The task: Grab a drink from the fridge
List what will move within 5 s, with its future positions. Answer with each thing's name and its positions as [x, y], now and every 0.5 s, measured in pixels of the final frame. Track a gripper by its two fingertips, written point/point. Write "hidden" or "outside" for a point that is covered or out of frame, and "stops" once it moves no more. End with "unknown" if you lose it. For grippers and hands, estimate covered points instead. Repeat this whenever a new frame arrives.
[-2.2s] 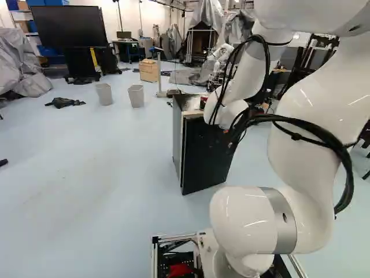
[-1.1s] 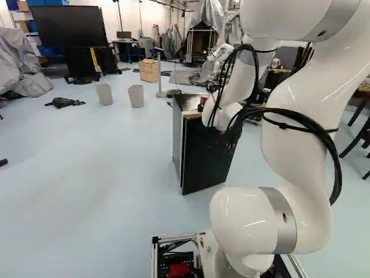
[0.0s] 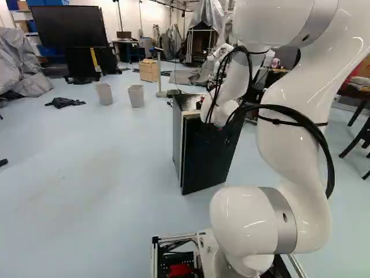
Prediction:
robot's right gripper: [198, 133]/[217, 129] [198, 132]/[217, 128] [197, 131]/[216, 127] [197, 130]/[216, 126] [197, 130]/[215, 126] [197, 134]/[216, 129] [196, 132]/[217, 128] [194, 123]/[215, 119] [193, 109]/[215, 106] [193, 103]/[214, 101] [192, 103]/[213, 101]

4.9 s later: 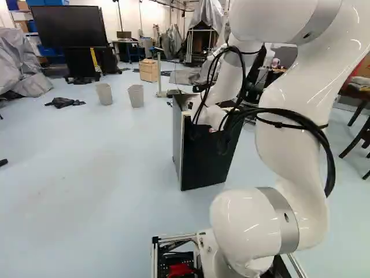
robot's right gripper: [192, 102]/[213, 100] [192, 106]/[212, 106] [191, 105]/[211, 106] [193, 104]/[213, 105] [192, 103]/[211, 103] [198, 102]/[205, 102] [198, 96]/[206, 97] [199, 94]/[206, 94] [198, 95]/[206, 95] [198, 98]/[206, 98] [198, 105]/[207, 105]

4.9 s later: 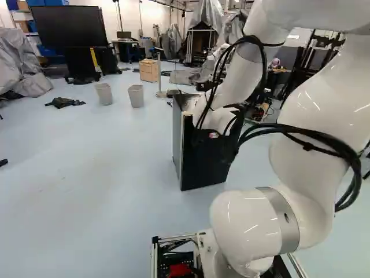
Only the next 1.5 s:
red drink can: hidden [205, 113] [205, 119] [206, 121]
robot's right gripper: [198, 103]/[206, 103] [198, 112]/[207, 112] [198, 120]/[207, 120] [198, 123]/[208, 123]

